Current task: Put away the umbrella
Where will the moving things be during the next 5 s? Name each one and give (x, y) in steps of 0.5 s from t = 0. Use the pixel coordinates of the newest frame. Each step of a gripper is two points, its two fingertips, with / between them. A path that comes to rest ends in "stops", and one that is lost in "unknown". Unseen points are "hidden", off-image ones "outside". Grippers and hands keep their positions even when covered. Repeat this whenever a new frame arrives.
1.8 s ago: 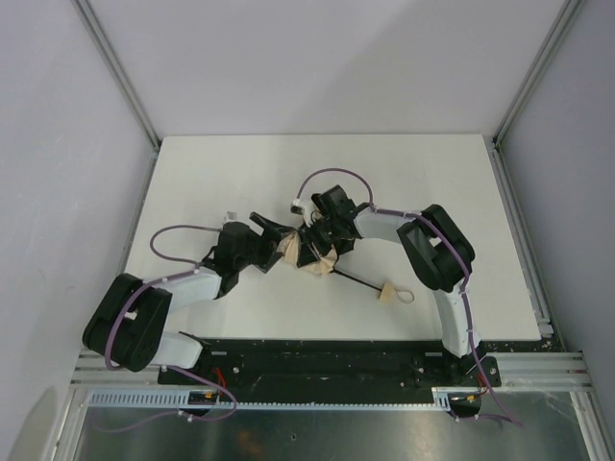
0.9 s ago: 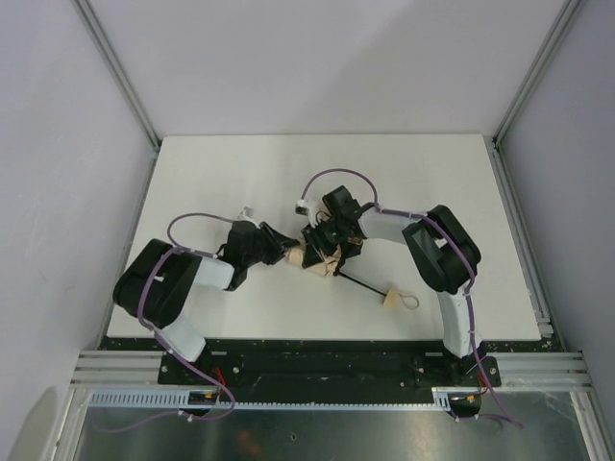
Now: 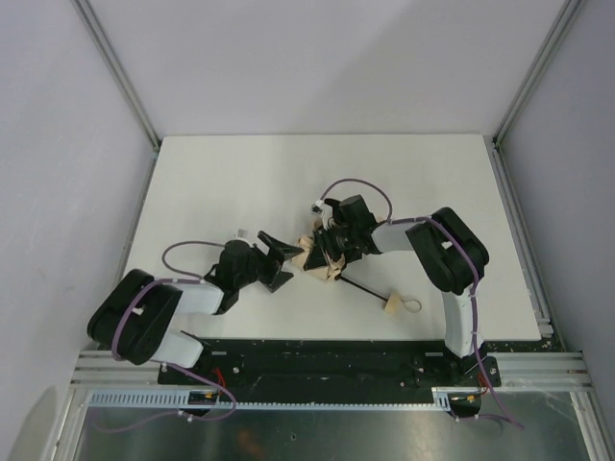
robot's left gripper: (292, 272)/(302, 249) (303, 257)/(310, 238) (303, 253)/(305, 246) (294, 255)/(298, 249) (294, 259)/(298, 252) (293, 261)/(297, 255) (284, 261)/(289, 254) (267, 254)/(284, 231) (280, 278)/(295, 254) (292, 263)/(296, 257) (295, 269)/(300, 262)
robot's right gripper: (305, 269)/(309, 267) (308, 264)/(312, 262) (309, 264)/(312, 262) (324, 257)/(338, 248) (310, 280)/(321, 261) (306, 272)/(316, 257) (298, 274)/(304, 267) (296, 272)/(301, 267) (298, 272)/(302, 269) (300, 276)/(304, 273) (313, 273)/(325, 270)

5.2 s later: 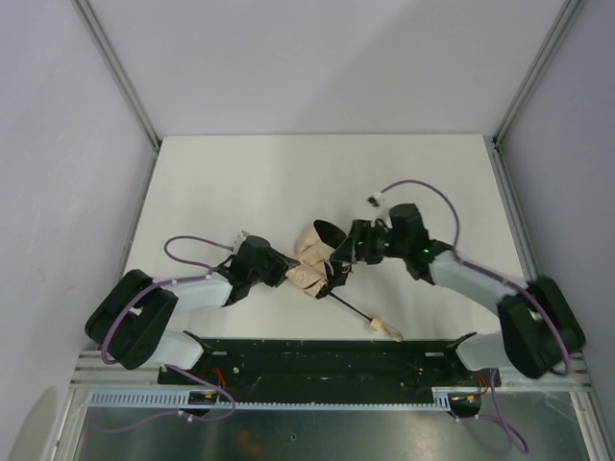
robot's left gripper: (292, 270)/(296, 262) (292, 271)/(296, 264) (292, 276)/(297, 269) (292, 277)/(297, 269) (292, 277)/(296, 270) (292, 277)/(296, 270) (291, 279)/(295, 271) (290, 279)/(295, 272) (290, 282)/(294, 274) (291, 282)/(296, 275) (285, 277)/(290, 269)
robot's right gripper: (331, 256)/(347, 256) (377, 275)/(391, 288) (371, 275)/(380, 289) (355, 249)/(355, 250) (341, 203)/(341, 203) (330, 182)/(330, 182) (343, 185)/(343, 185) (344, 206)/(363, 214) (321, 257)/(343, 239) (301, 303)/(312, 279) (297, 285)/(300, 281)

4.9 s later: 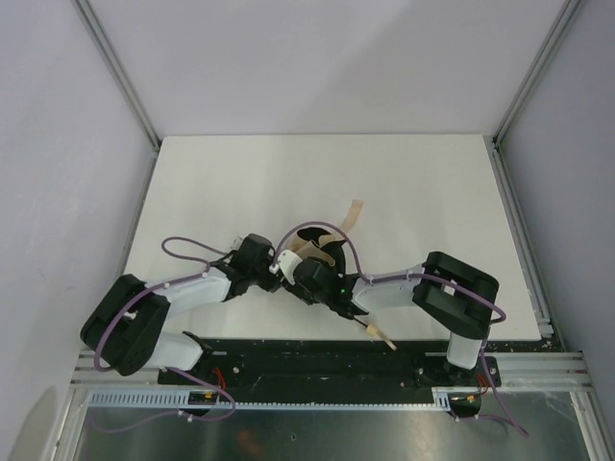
beige and black folding umbrella: (323, 269) (318, 264) (316, 263) (315, 264) (313, 266) (315, 266) (315, 264) (313, 262) (311, 262) (310, 265) (311, 268)
robot's left gripper: (288, 279)/(292, 272) (262, 268)/(276, 243) (273, 280)/(286, 256) (283, 272)/(294, 250) (286, 268)/(290, 259) (287, 271)/(292, 262) (285, 272)/(290, 262) (277, 272)/(293, 249) (283, 270)/(298, 248) (286, 268)/(291, 259) (289, 276)/(295, 266)
robot's right gripper: (298, 288)/(303, 280) (291, 277)/(295, 272) (292, 275)/(295, 272) (289, 279)/(292, 277) (290, 278)/(292, 276) (289, 284)/(303, 263) (290, 276)/(300, 260) (291, 272)/(295, 267) (286, 271)/(289, 267) (285, 276)/(294, 271) (284, 292)/(301, 267)

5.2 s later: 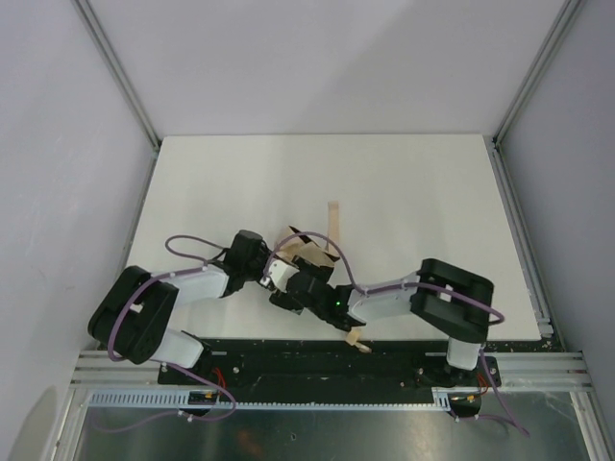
beige and black folding umbrella: (312, 269) (313, 268) (313, 265) (314, 268) (315, 272) (318, 275) (321, 275) (324, 275) (327, 276) (326, 280) (325, 283)
robot's left gripper: (290, 279)/(295, 269) (289, 276)/(295, 267) (281, 275)/(298, 254) (292, 265)/(297, 259) (294, 270)/(300, 262) (296, 276)/(301, 267) (291, 277)/(297, 268) (286, 280)/(303, 261) (295, 277)/(309, 257) (300, 272)/(307, 261) (299, 278)/(307, 265)
robot's right gripper: (289, 292)/(303, 268) (294, 280)/(299, 272) (292, 277)/(297, 272) (294, 279)/(298, 277) (295, 280)/(313, 267) (290, 288)/(309, 265) (296, 283)/(300, 278) (303, 283)/(307, 278) (302, 281)/(306, 278) (300, 286)/(304, 284) (297, 284)/(318, 270)

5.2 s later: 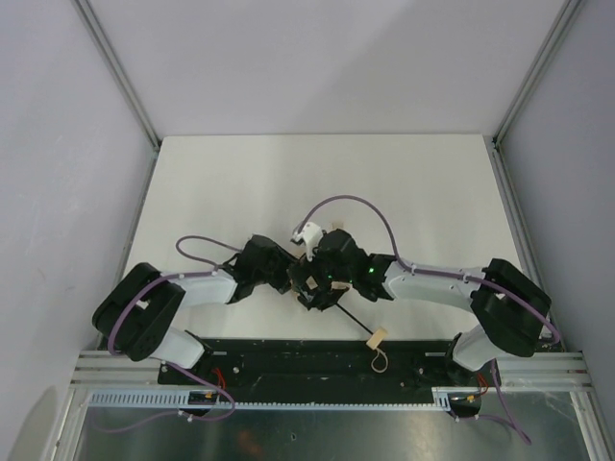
robot's left gripper: (301, 279)/(309, 266) (302, 282)/(309, 268) (300, 282)/(307, 269) (282, 283)/(297, 260) (292, 277)/(304, 258) (294, 272)/(300, 263) (295, 280)/(301, 270) (281, 284)/(297, 260) (288, 280)/(302, 258) (295, 276)/(300, 267) (296, 278)/(301, 269)
robot's right gripper: (293, 287)/(313, 263) (294, 296)/(310, 271) (306, 284)/(312, 277) (296, 281)/(303, 272) (293, 280)/(299, 273) (293, 282)/(299, 274) (299, 295)/(312, 279) (302, 281)/(308, 275) (299, 288)/(304, 284) (301, 288)/(305, 285) (298, 296)/(316, 276)

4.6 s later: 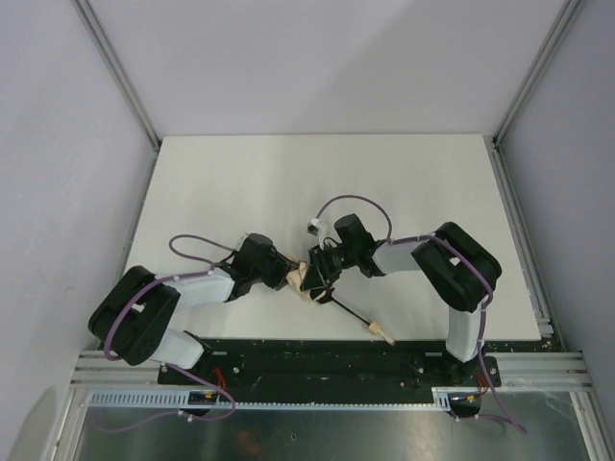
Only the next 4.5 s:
robot's left gripper: (295, 276)/(300, 267) (296, 278)/(301, 269) (295, 278)/(300, 269) (281, 285)/(296, 259) (288, 279)/(304, 258) (297, 272)/(300, 268) (297, 277)/(301, 270) (294, 275)/(298, 268) (284, 283)/(298, 259) (297, 279)/(311, 259)
robot's right gripper: (301, 288)/(306, 285) (298, 298)/(316, 277) (310, 283)/(313, 279) (305, 277)/(309, 271) (305, 284)/(309, 280) (306, 286)/(311, 282) (296, 298)/(314, 276) (303, 279)/(306, 275) (300, 274)/(305, 268) (306, 280)/(309, 278)

